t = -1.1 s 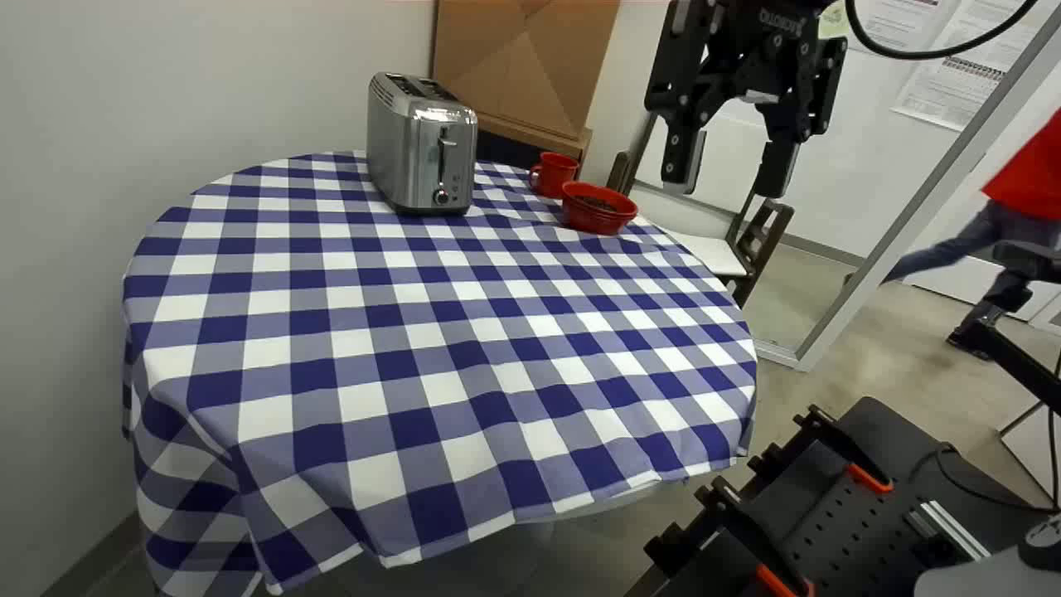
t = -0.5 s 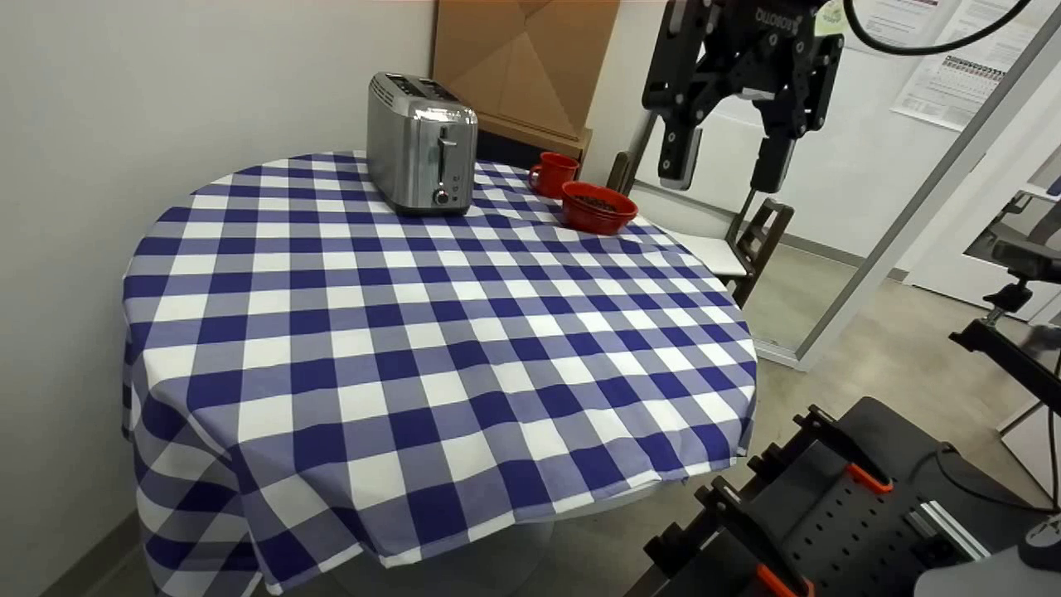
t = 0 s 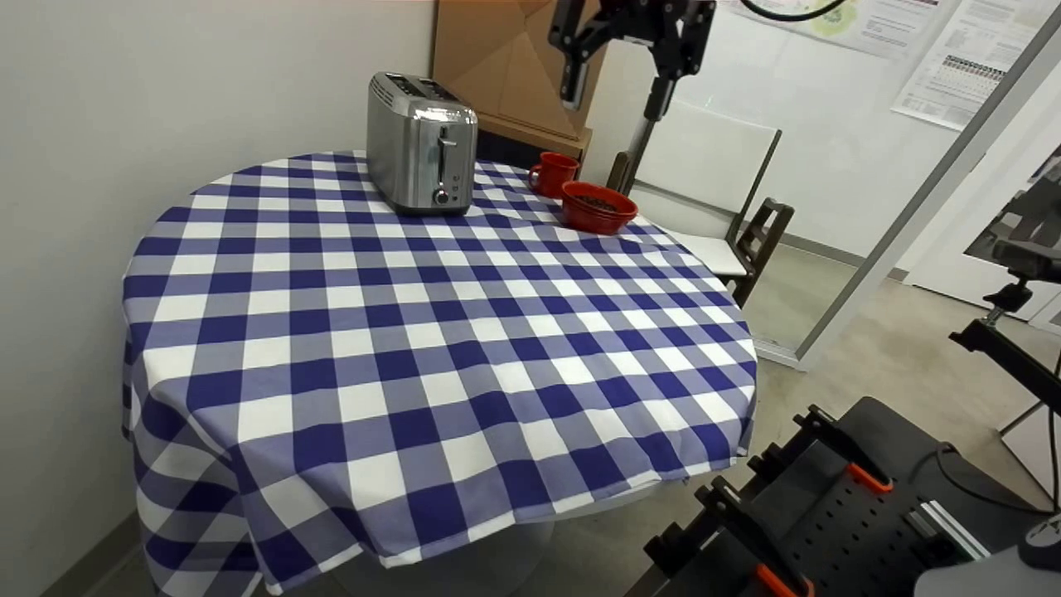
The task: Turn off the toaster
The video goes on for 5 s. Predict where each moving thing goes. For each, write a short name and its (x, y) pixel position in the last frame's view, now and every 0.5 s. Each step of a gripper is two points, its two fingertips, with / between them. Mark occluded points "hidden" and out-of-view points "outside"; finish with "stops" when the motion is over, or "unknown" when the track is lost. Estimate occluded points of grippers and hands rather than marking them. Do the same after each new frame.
black toaster lever: (448, 143) (448, 143) (448, 143) (448, 145) (448, 148) (447, 153) (446, 163) (444, 173) stops
gripper: (647, 119)/(573, 110) (552, 86)/(486, 81) (483, 77)/(429, 76) (457, 95)/(440, 95) (446, 117)/(446, 117) (442, 146)/(442, 146) (453, 178)/(453, 178) (457, 190)/(456, 190) (439, 210)/(405, 207) (500, 168)/(432, 157) (591, 121)/(522, 130)

